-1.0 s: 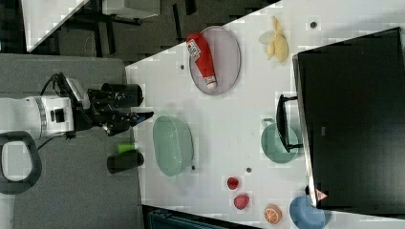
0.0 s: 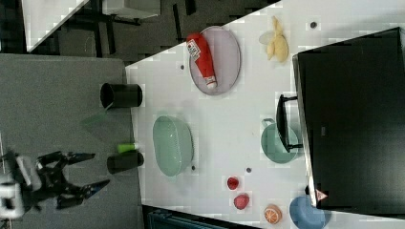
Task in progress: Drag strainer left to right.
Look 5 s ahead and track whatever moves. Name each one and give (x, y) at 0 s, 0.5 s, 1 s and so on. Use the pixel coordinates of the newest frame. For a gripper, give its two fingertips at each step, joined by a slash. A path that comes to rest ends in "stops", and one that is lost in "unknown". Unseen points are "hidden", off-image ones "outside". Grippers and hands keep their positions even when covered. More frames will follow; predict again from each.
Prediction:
green oval strainer: (173, 145) (173, 145) (173, 145) (174, 143) (175, 141) (176, 139) (176, 139) (182, 140) (193, 137) (203, 135) (213, 132)
black robot gripper: (95, 155)/(109, 182) (115, 149)/(125, 173) (134, 143)/(140, 164) (151, 135)/(155, 158) (167, 128)/(169, 152) (179, 122)/(180, 149) (180, 127)/(181, 153) (185, 125)/(188, 152) (198, 121)/(200, 150) (209, 118)/(212, 146) (219, 114)/(223, 143)

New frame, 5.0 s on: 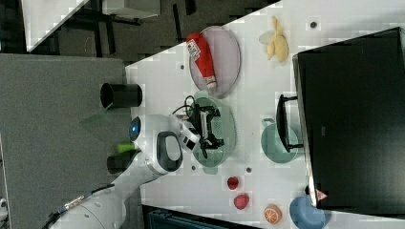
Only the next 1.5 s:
green oval strainer: (214, 132) (224, 131) (234, 131) (240, 130)
black robot gripper: (220, 113)/(223, 143) (234, 113)/(237, 144) (248, 112)/(250, 145) (256, 112)/(258, 146)

